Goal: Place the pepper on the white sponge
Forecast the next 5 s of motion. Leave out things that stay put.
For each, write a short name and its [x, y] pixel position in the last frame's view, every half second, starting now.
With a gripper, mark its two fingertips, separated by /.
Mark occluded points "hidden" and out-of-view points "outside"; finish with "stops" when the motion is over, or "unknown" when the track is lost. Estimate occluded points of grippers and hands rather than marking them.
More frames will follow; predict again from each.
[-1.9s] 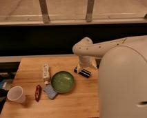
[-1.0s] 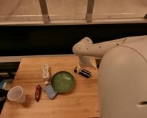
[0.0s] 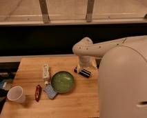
robot's right gripper: [79, 73]/[94, 69] [79, 72]/[94, 69] [70, 69]/[85, 67] [64, 69]/[79, 67] [63, 69]/[78, 67] [51, 73]/[66, 70] [36, 77]/[52, 74] [37, 78]/[53, 74] [30, 84]/[47, 78] [29, 88]/[46, 82] [30, 91]/[46, 85]

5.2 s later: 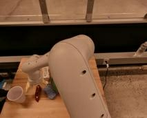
red pepper: [38, 93] [38, 93] [38, 93] [38, 93] [37, 94] [36, 93] [39, 90] [46, 86] [52, 84] [48, 87] [47, 90]
robot's right gripper: [29, 92]/[45, 86] [27, 95]/[43, 88] [26, 95]/[41, 88] [28, 95]/[43, 89] [34, 93]/[40, 90] [36, 92]/[37, 91] [37, 86]/[38, 86] [47, 81]/[48, 81] [52, 81]/[53, 80] [48, 83]/[48, 82] [46, 86]/[47, 86]

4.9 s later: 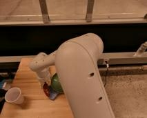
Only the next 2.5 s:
red pepper: [46, 90] [50, 90] [52, 88] [52, 88] [51, 89] [51, 89]
green bowl: [63, 82] [65, 82] [67, 81] [68, 81] [68, 81] [70, 80]
robot's right gripper: [46, 86]/[47, 85] [49, 86]/[50, 86] [52, 84]/[54, 84] [48, 87]/[57, 83] [43, 89]/[58, 83] [43, 89]/[58, 83]

